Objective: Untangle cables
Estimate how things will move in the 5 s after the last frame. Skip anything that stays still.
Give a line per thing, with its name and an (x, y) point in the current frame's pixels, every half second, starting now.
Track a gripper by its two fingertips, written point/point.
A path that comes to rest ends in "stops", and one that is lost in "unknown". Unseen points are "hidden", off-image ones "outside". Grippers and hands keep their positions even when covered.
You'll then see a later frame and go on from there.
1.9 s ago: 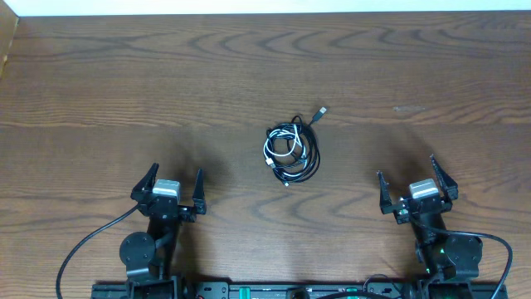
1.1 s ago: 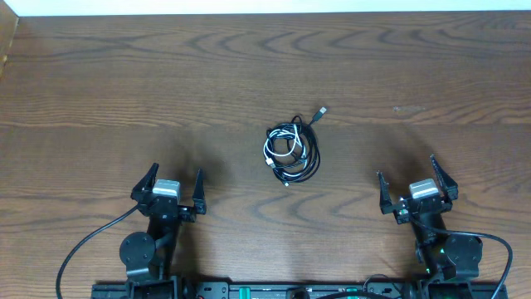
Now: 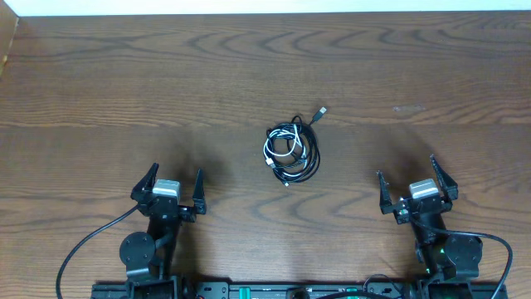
robot's left gripper: (160, 166)/(201, 172) (159, 166)/(200, 172) (159, 167)/(199, 171) (158, 156)/(199, 159) (163, 134)/(201, 134) (187, 116)/(227, 119) (227, 108)/(261, 113) (242, 134)/(264, 133) (251, 143)/(267, 142) (261, 137)/(275, 136) (262, 136)/(273, 136)
robot's right gripper: (381, 174)/(428, 160) (381, 174)/(428, 160) (375, 178)/(420, 160) (375, 164)/(420, 143) (367, 140)/(408, 116) (362, 110)/(397, 87) (357, 94)/(389, 68) (355, 95)/(386, 78) (352, 95)/(382, 80) (346, 96)/(375, 80) (344, 97)/(372, 81)

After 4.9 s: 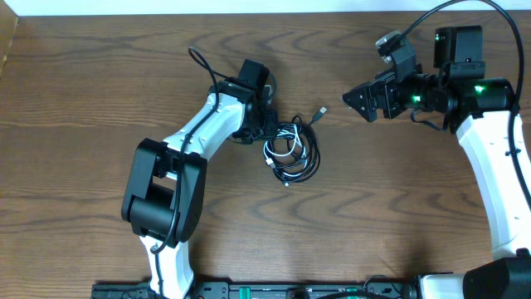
black cable: (296, 149) (293, 154) (273, 125) (266, 112) (269, 116) (282, 114) (309, 117) (316, 123) (306, 129) (301, 133) (301, 133)
white cable: (285, 150) (282, 154) (272, 129) (270, 116) (273, 120) (289, 120) (333, 128) (347, 135) (332, 138) (323, 140) (323, 140)
robot's left gripper: (262, 136)/(274, 136) (266, 139)/(268, 139) (267, 99)/(269, 99) (269, 93)/(271, 93) (270, 93)/(272, 93) (269, 95)/(271, 94) (238, 100)/(240, 99) (198, 112)/(200, 111) (219, 113)/(220, 113) (235, 115)/(236, 115) (262, 109)/(263, 109)
robot's right gripper: (344, 97)/(373, 80) (342, 98)/(370, 81) (336, 92)/(359, 80) (311, 98)/(329, 91) (293, 114)/(310, 113) (315, 128)/(315, 128) (404, 127)/(404, 127) (418, 126)/(418, 126) (363, 117)/(389, 121) (360, 93)/(390, 94) (315, 103)/(348, 95)

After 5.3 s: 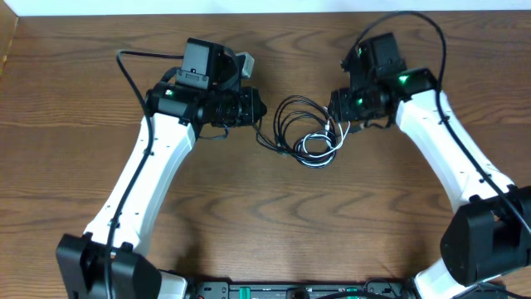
robot's right gripper: (329, 110)/(349, 109) (315, 136)/(350, 133) (316, 140)/(352, 138) (316, 140)/(352, 138) (316, 140)/(352, 138) (316, 140)/(352, 138) (316, 140)/(352, 138) (316, 140)/(352, 138) (316, 140)/(352, 138) (326, 139)/(362, 132) (320, 105)/(358, 96)

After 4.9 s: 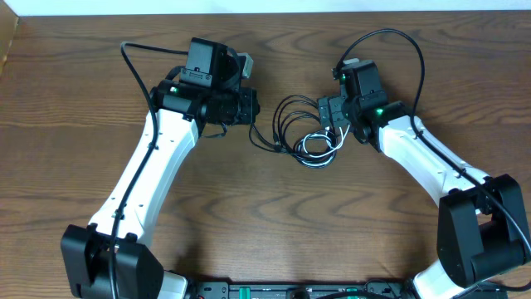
white cable: (322, 141) (321, 141) (320, 141) (319, 140) (321, 138) (321, 138) (329, 129) (336, 120) (344, 110) (353, 136) (360, 156)
robot's left gripper: (256, 110)/(258, 110) (257, 105)/(258, 105) (257, 106)/(259, 106) (257, 106)/(259, 106) (255, 107)/(260, 107) (253, 108)/(262, 108) (252, 109)/(262, 109) (252, 110)/(262, 110) (252, 110)/(262, 110) (245, 110)/(270, 110) (253, 108)/(280, 111)
robot's right gripper: (322, 105)/(359, 96) (316, 120)/(337, 116) (321, 125)/(334, 124) (330, 120)/(330, 120) (427, 47)/(427, 47) (365, 93)/(384, 95) (323, 122)/(334, 121) (321, 112)/(321, 112) (351, 60)/(351, 60) (396, 31)/(396, 31) (424, 38)/(424, 38)

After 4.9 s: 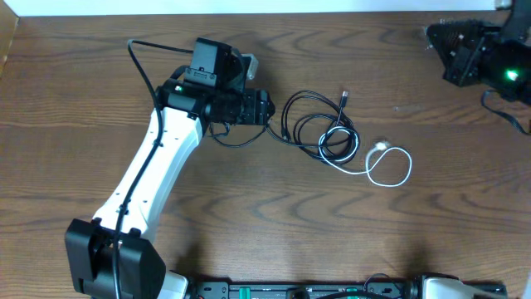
black cable: (304, 128) (304, 128) (304, 128) (304, 128) (303, 129) (297, 122) (301, 123) (302, 127) (320, 120) (348, 118) (329, 122)
white cable: (360, 156) (362, 154) (362, 154) (362, 154) (361, 155) (348, 145) (310, 123) (306, 124) (317, 121) (331, 118) (321, 114)
robot's left gripper: (248, 109)/(274, 111) (294, 105)/(318, 113) (327, 124)/(348, 136) (322, 126)/(342, 137) (330, 130)/(335, 131) (315, 119)/(316, 120) (306, 86)/(307, 86) (306, 86)/(307, 86) (293, 81)/(295, 81) (210, 45)/(211, 45) (241, 69)/(247, 68)
robot's right gripper: (428, 32)/(428, 32) (412, 51)/(420, 53) (429, 56)/(449, 61) (424, 68)/(443, 73) (412, 71)/(433, 76) (372, 81)/(397, 83) (336, 85)/(359, 78) (318, 94)/(334, 87) (342, 100)/(348, 100) (383, 101)/(384, 102) (336, 97)/(336, 97)

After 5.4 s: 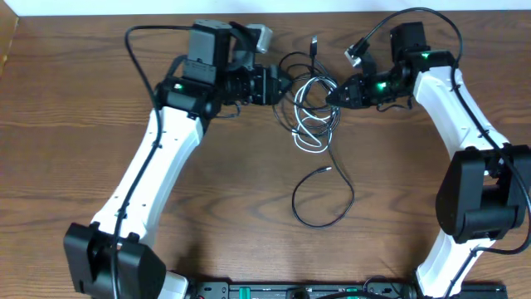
black cable: (314, 125) (307, 133) (305, 138) (305, 137) (291, 118) (273, 93) (274, 92) (276, 91) (286, 93) (319, 109) (327, 114)
white cable: (314, 111) (307, 120) (305, 123) (305, 124) (294, 120) (280, 114) (282, 113) (283, 113) (289, 111) (309, 108) (316, 112)
robot's left gripper: (273, 78)/(293, 81) (273, 88)/(293, 94) (268, 92)/(289, 98) (272, 100)/(291, 107) (278, 98)/(279, 98) (254, 60)/(256, 61) (265, 57)/(267, 57) (276, 59)/(277, 59) (279, 49)/(280, 49) (199, 12)/(200, 12) (222, 47)/(223, 47)
robot's right gripper: (328, 100)/(328, 100) (316, 110)/(316, 110) (313, 112)/(313, 112) (313, 109)/(313, 109) (325, 101)/(325, 101) (370, 93)/(377, 95) (315, 81)/(324, 79) (277, 80)/(293, 80) (281, 87)/(301, 93) (340, 95)/(358, 103) (347, 101)/(363, 105)

